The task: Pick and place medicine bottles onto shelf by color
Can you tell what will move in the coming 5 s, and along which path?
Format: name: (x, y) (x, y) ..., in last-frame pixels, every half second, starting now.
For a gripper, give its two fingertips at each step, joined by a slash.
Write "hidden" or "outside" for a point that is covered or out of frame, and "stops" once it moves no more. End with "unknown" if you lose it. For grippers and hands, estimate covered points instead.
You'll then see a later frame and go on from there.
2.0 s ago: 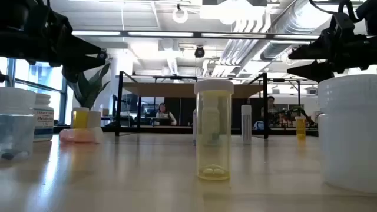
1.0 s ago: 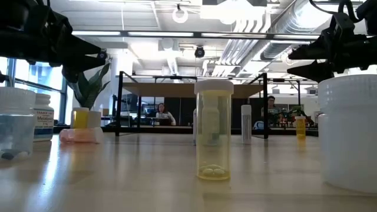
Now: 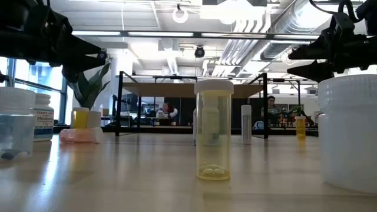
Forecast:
robot's left gripper: (105, 63)/(102, 52) (105, 63)/(102, 52) (106, 62)/(102, 51) (106, 61)/(104, 48) (107, 48)/(106, 32) (107, 15)/outside (109, 33)/(106, 22) (94, 75)/(88, 67) (86, 98)/(77, 93) (85, 112)/(76, 110) (85, 114)/(79, 114)

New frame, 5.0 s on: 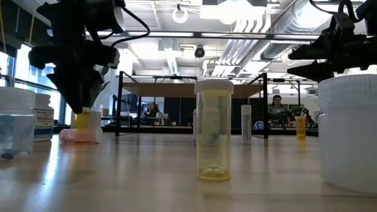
small amber pill bottle: (81, 123) (82, 120) (99, 93) (122, 60) (138, 41) (146, 55) (145, 71) (143, 76) (145, 76) stops
robot's left gripper: (85, 114)/(79, 114) (84, 114)/(79, 114) (100, 88)/(98, 85) (133, 39)/(134, 36) (137, 28)/(140, 27) (146, 50)/(149, 50) (141, 68)/(144, 68) (141, 70)/(144, 70) (143, 71)/(146, 70) (144, 71)/(147, 70) (147, 73)/(149, 73)

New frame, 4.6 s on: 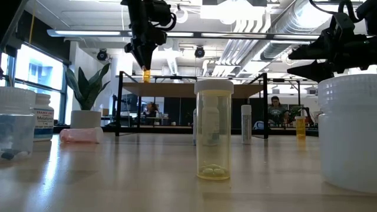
robot's left gripper: (144, 70)/(147, 70) (147, 73)/(149, 73) (145, 74)/(149, 74) (145, 74)/(150, 73) (151, 54)/(156, 52) (162, 27)/(165, 20) (162, 27)/(165, 14) (154, 31)/(157, 16) (142, 44)/(145, 32) (139, 48)/(143, 38) (138, 50)/(142, 40)
robot's right gripper: (288, 59)/(287, 71) (288, 59)/(287, 72) (288, 59)/(287, 71) (288, 59)/(287, 71) (287, 39)/(285, 53) (293, 6)/(289, 21) outside/(272, 12) (248, 8)/(246, 22) (232, 42)/(227, 55) (216, 70)/(206, 80) (213, 103)/(205, 109)

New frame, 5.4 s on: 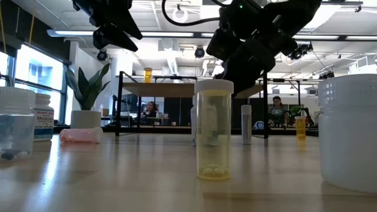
white medicine bottle: (204, 121) (203, 121) (202, 121) (202, 120) (207, 103) (217, 76) (227, 48) (231, 63) (234, 77) stops
robot's left gripper: (137, 50)/(141, 40) (138, 50)/(142, 40) (138, 50)/(142, 40) (135, 53)/(139, 43) (134, 53)/(139, 43) (131, 57)/(135, 48) (131, 57)/(135, 49) (130, 58)/(135, 51) (130, 58)/(134, 52) (115, 65)/(118, 59) (61, 68)/(69, 63)
robot's right gripper: (210, 104)/(205, 108) (209, 104)/(204, 108) (202, 95)/(196, 101) (201, 100)/(197, 104) (198, 80)/(197, 86) (208, 28)/(210, 36) (226, 25)/(232, 29) (225, 56)/(232, 58) (228, 71)/(236, 72) (227, 72)/(237, 74) (228, 58)/(240, 62)

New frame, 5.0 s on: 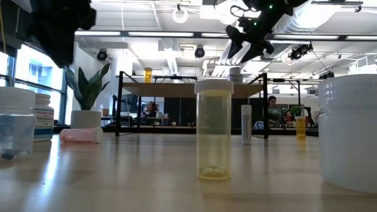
white melatonin bottle: (39, 118) (39, 118) (38, 118) (36, 115) (58, 94) (109, 51) (136, 42) (145, 55) (149, 62) (149, 73) (148, 75)
robot's left gripper: (61, 68)/(69, 63) (41, 82)/(55, 81) (32, 94)/(46, 96) (26, 100)/(39, 104) (55, 77)/(63, 77) (116, 34)/(122, 32) (133, 20)/(137, 20) (144, 45)/(146, 46) (145, 55)/(148, 54) (147, 67)/(149, 66) (146, 69)/(149, 69)

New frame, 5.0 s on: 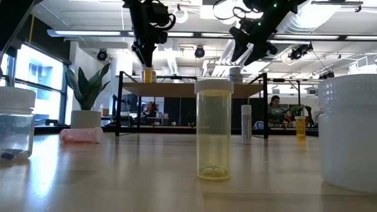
slim clear tube with white cap: (246, 124) (246, 124) (246, 124) (246, 124) (246, 124) (246, 124) (246, 124) (246, 124) (248, 124) (243, 97) (231, 66)
robot's left gripper: (146, 69)/(149, 69) (147, 69)/(150, 69) (148, 52)/(151, 52) (155, 39)/(157, 32) (144, 43)/(146, 33) (125, 43)/(126, 32) (124, 41)/(125, 30) (123, 42)/(123, 31) (122, 42)/(123, 31) (118, 44)/(118, 33) (117, 43)/(117, 32)
robot's right gripper: (232, 62)/(244, 66) (235, 44)/(246, 50) (241, 28)/(247, 41) (258, 48)/(255, 58) (259, 60)/(252, 71) (257, 90)/(246, 96) (250, 104)/(241, 106) (249, 113)/(242, 115) (248, 114)/(245, 114) (244, 81)/(242, 82) (235, 50)/(235, 52)

